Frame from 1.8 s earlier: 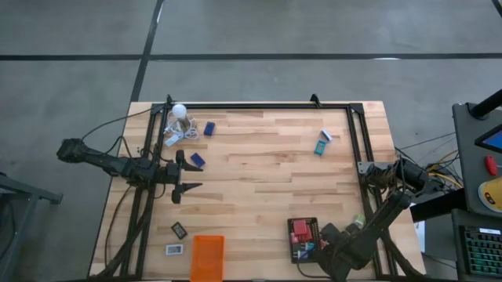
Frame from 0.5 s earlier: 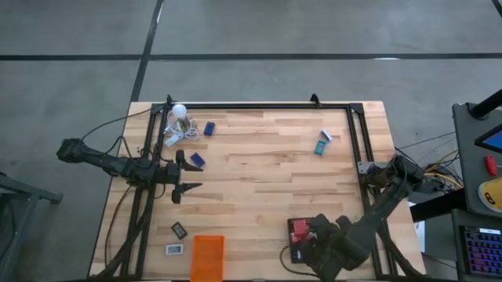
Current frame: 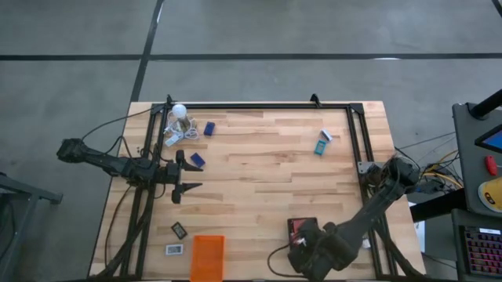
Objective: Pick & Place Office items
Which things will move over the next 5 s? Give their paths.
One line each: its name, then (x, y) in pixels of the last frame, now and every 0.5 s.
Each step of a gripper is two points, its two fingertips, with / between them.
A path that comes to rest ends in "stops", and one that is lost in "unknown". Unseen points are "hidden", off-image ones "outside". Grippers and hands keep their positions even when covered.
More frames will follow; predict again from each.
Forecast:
robot's right gripper: (300, 248)/(306, 243) (298, 258)/(305, 252) (298, 259)/(306, 254) (298, 258)/(308, 252) (305, 241)/(316, 237) (311, 243)/(322, 238) (314, 229)/(325, 224) (318, 219)/(328, 215) (325, 229)/(335, 225) (324, 246)/(335, 242) (322, 246)/(333, 243)

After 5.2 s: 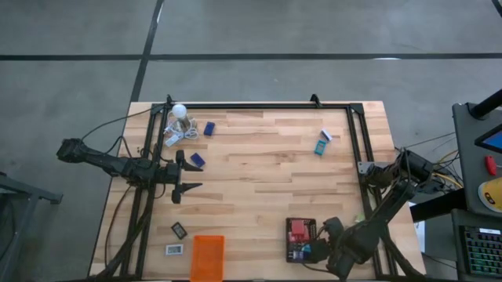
pink and white sharpener: hidden hidden hidden hidden hidden hidden hidden (318, 233) (305, 232) (292, 239) (291, 248)
robot's right gripper: (321, 246)/(332, 243) (314, 243)/(324, 240) (312, 242)/(322, 239) (312, 245)/(322, 242) (310, 245)/(320, 243) (312, 245)/(320, 243) (313, 245)/(319, 243) (316, 239)/(323, 237) (303, 231)/(309, 227) (288, 244)/(293, 239) (290, 256)/(296, 251)

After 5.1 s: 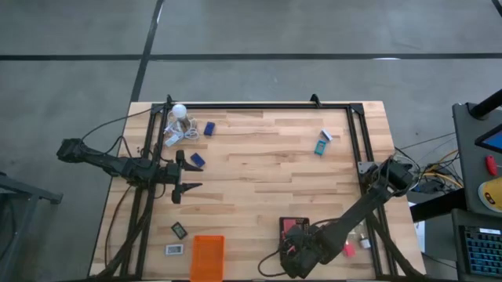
robot's right gripper: (291, 258)/(297, 252) (291, 257)/(297, 251) (290, 257)/(298, 250) (288, 257)/(298, 249) (288, 253)/(297, 245) (306, 244)/(318, 239) (330, 261)/(343, 259) (341, 259)/(354, 256) (345, 253)/(358, 249) (341, 253)/(353, 250) (342, 254)/(351, 252)

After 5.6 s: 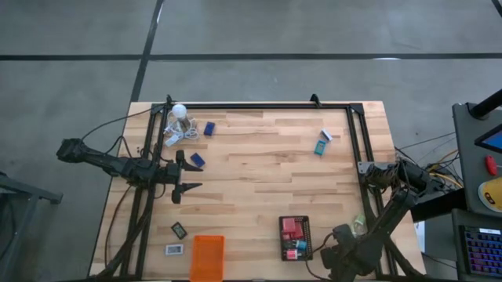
robot's right gripper: (341, 253)/(350, 250) (324, 242)/(332, 239) (306, 237)/(314, 232) (298, 236)/(305, 231) (295, 240)/(302, 235) (294, 244)/(302, 239) (294, 244)/(302, 238) (292, 244)/(304, 237) (293, 244)/(304, 237) (299, 240)/(310, 231) (315, 249)/(329, 241)

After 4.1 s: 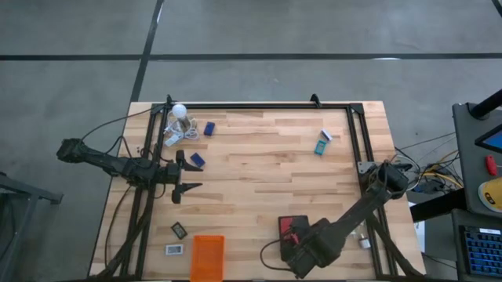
pink and white sharpener: hidden hidden (292, 255) (292, 255) (292, 255) (292, 255) (292, 255) (292, 255) (292, 255) (290, 254) (282, 251)
robot's right gripper: (294, 243)/(305, 235) (302, 239)/(313, 230) (317, 250)/(332, 243) (336, 250)/(351, 246) (349, 250)/(362, 246) (351, 252)/(364, 247) (359, 255)/(371, 250) (359, 251)/(371, 246) (359, 252)/(370, 247) (356, 252)/(368, 247) (338, 255)/(349, 250)

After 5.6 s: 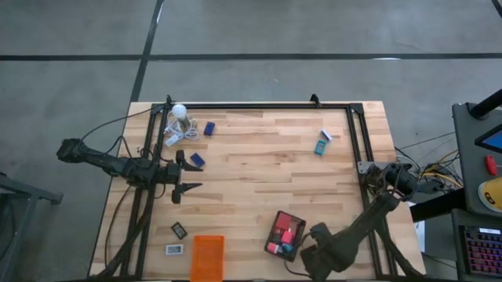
robot's right gripper: (317, 252)/(328, 246) (310, 250)/(322, 244) (308, 247)/(320, 243) (300, 241)/(308, 233) (306, 247)/(313, 236) (305, 241)/(312, 231) (302, 239)/(308, 229) (298, 246)/(305, 236) (299, 245)/(306, 236) stops

